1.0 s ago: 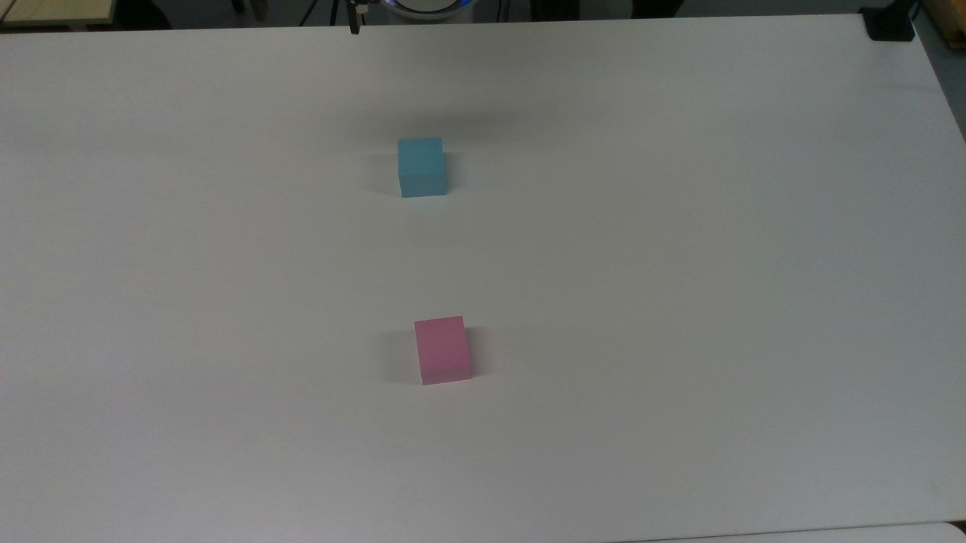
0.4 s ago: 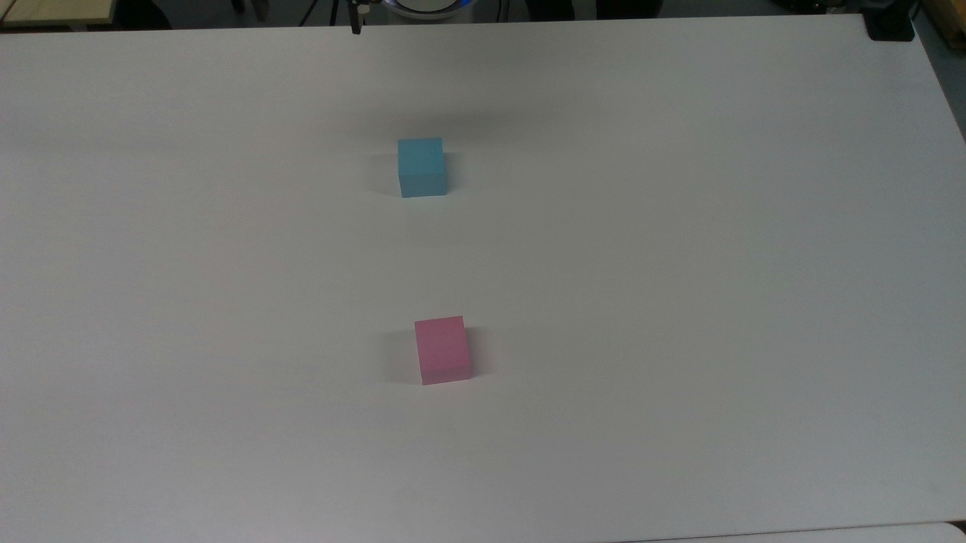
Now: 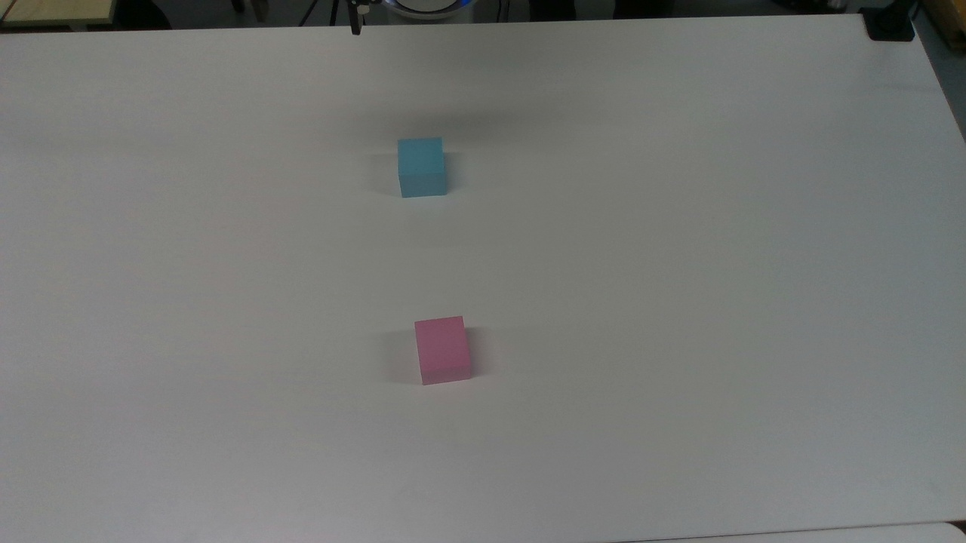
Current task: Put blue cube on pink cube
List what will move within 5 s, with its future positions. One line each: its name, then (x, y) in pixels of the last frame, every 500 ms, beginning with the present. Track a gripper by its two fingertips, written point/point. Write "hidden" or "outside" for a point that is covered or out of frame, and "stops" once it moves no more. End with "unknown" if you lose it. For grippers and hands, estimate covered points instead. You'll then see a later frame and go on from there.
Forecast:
blue cube: (423, 167) (423, 167) (423, 167) (423, 167) (423, 167) (423, 167) (423, 167) (419, 173) (418, 174) (419, 176) (415, 144)
gripper: (268, 18)/(354, 29) (268, 18)/(354, 29) (276, 22)/(362, 32) (340, 49)/(420, 50) (370, 73)/(444, 71) (373, 125)/(440, 122) (376, 148)/(439, 145) (385, 173)/(445, 168) (389, 176)/(448, 171) (398, 179)/(438, 175) (390, 156)/(434, 152)

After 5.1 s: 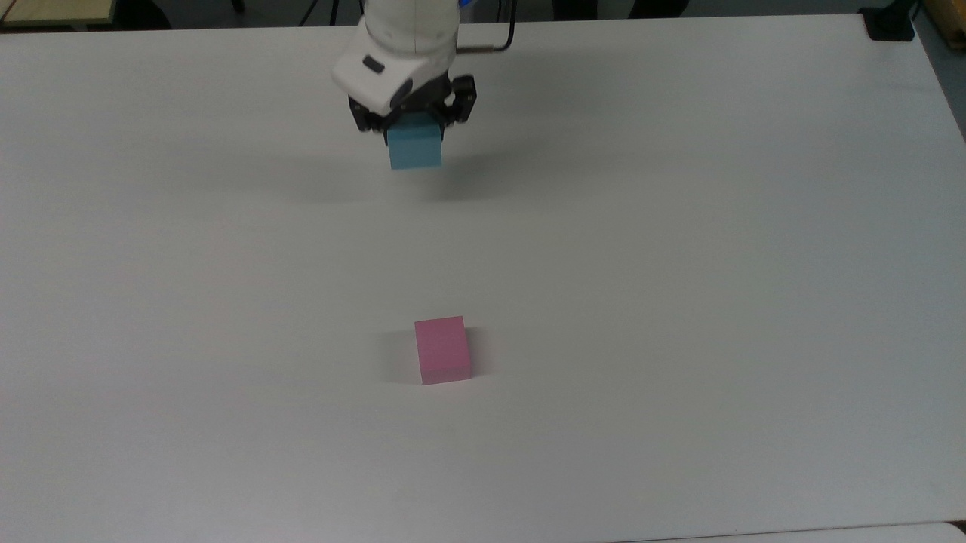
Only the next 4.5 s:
blue cube: (414, 137) (427, 118) (430, 212) (433, 300) (455, 335) (458, 336) (451, 335) (434, 329) stops
gripper: (390, 141)/(436, 137) (400, 118)/(450, 112) (405, 216)/(458, 212) (402, 297)/(453, 296) (433, 333)/(481, 332) (432, 334)/(481, 333) (429, 334)/(477, 334) (406, 324)/(463, 326) (398, 321)/(470, 324) (388, 258)/(470, 265)

